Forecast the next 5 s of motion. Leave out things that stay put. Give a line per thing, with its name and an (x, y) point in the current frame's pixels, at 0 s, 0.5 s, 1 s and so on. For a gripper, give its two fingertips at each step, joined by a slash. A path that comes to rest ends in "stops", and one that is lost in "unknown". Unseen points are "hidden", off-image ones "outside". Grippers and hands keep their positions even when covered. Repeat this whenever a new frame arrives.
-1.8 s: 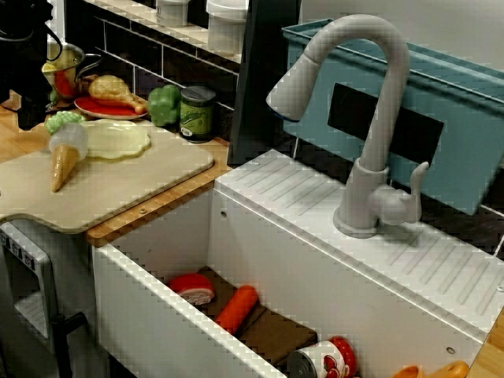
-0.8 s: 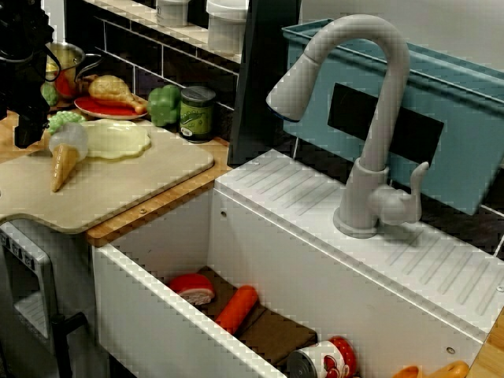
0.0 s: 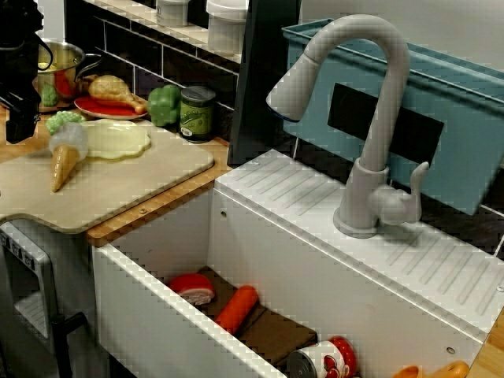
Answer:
toy ice cream cone: (67, 152) (67, 152) (67, 152) (85, 155) (143, 172) (188, 279) (194, 308) stops
black robot gripper: (0, 117)/(12, 142) (0, 117)/(19, 141) (2, 120)/(31, 143) (56, 142)/(64, 147) (115, 162)/(121, 165) (144, 164)/(151, 167) (115, 138)/(126, 141) (69, 114)/(99, 124) (51, 110)/(88, 122) (43, 109)/(80, 121) (34, 108)/(72, 120)

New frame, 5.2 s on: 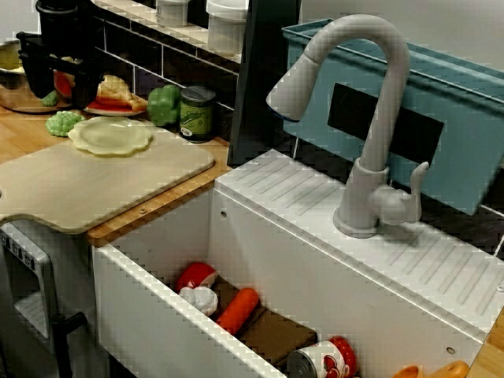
black robot gripper: (41, 97)/(80, 108) (55, 97)/(94, 108) (67, 111)/(106, 124) (74, 119)/(110, 131) (81, 121)/(105, 130) (89, 124)/(99, 127) (95, 129)/(102, 131) (97, 134)/(104, 135) (98, 138)/(105, 140) (95, 141)/(102, 143) (91, 145)/(98, 146)

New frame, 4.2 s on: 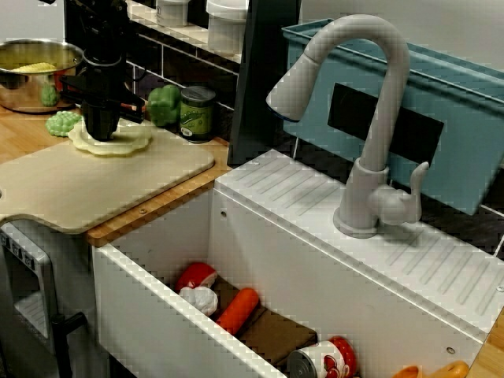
pale yellow scalloped plate: (110, 136) (107, 138) (104, 140) (101, 142) stops
black robot gripper: (98, 139)/(105, 140) (93, 143)/(100, 144) (89, 146)/(96, 148) (84, 150)/(91, 152) (75, 156)/(82, 157) (66, 161)/(73, 163) (68, 150)/(75, 152) (68, 138)/(75, 140) (63, 128)/(69, 130) (61, 127)/(67, 129) (60, 131)/(66, 133)

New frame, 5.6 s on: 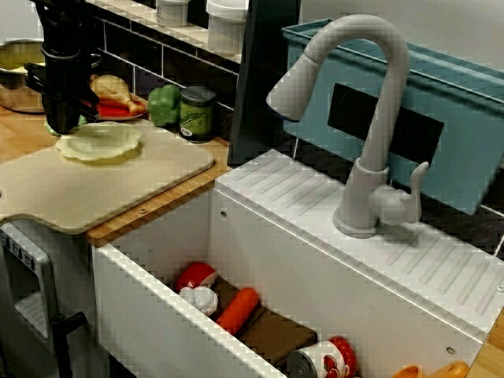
pale yellow scalloped plate: (98, 141) (99, 143) (99, 143) (99, 143) (99, 143) (99, 143) (99, 143) (124, 146) (129, 147) stops
bumpy light green toy vegetable: (65, 124) (65, 124) (65, 124) (65, 124) (65, 124) (66, 124) (67, 124) (74, 126) stops
black robot gripper: (58, 132)/(65, 133) (58, 128)/(64, 130) (58, 124)/(64, 126) (57, 123)/(64, 125) (56, 124)/(62, 126) (56, 125)/(62, 127) (58, 125)/(64, 128) (67, 144)/(74, 146) (68, 141)/(75, 143) (67, 132)/(73, 135) (78, 121)/(85, 123)

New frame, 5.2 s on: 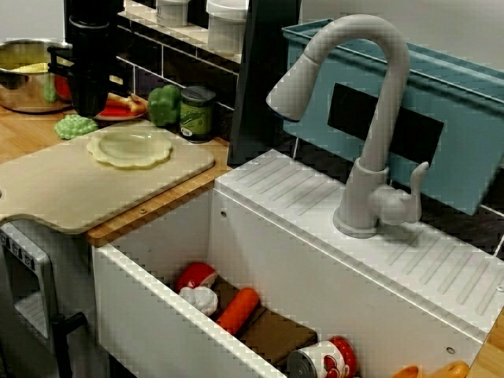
pale yellow scalloped plate: (129, 147) (129, 147) (129, 147) (129, 147) (129, 147) (129, 147) (136, 150) (143, 154) (147, 156) stops
red plate: (110, 108) (110, 108) (110, 108) (110, 108) (110, 108) (110, 97) (113, 97) (115, 101) stops
toy chicken drumstick: (114, 92) (114, 92) (114, 92) (114, 92) (114, 93) (99, 97) (88, 104) (82, 109) stops
bumpy light green toy vegetable: (76, 127) (76, 127) (76, 127) (76, 127) (75, 127) (69, 129) (65, 131) stops
black robot gripper: (84, 116)/(91, 117) (91, 116)/(98, 118) (98, 117)/(105, 119) (101, 117)/(108, 119) (100, 123)/(107, 125) (98, 128)/(105, 129) (97, 135)/(104, 137) (97, 143)/(104, 145) (95, 149)/(102, 150) (89, 135)/(96, 137) (83, 133)/(90, 135)

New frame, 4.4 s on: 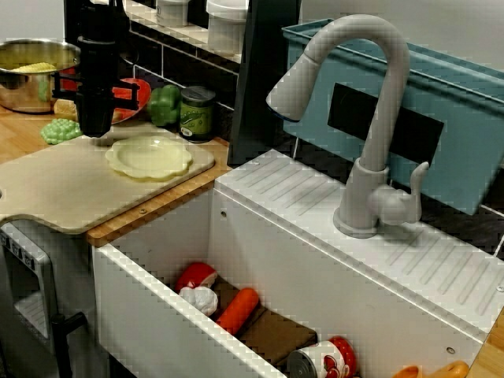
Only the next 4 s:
pale yellow scalloped plate: (149, 157) (149, 157) (149, 157) (149, 157) (149, 157) (149, 157) (149, 157) (150, 158) (158, 164)
black robot gripper: (91, 135)/(98, 137) (85, 134)/(91, 135) (79, 132)/(85, 134) (94, 126)/(100, 128) (108, 128)/(114, 130) (112, 133)/(118, 134) (112, 137)/(119, 138) (115, 141)/(121, 142) (122, 148)/(128, 149)

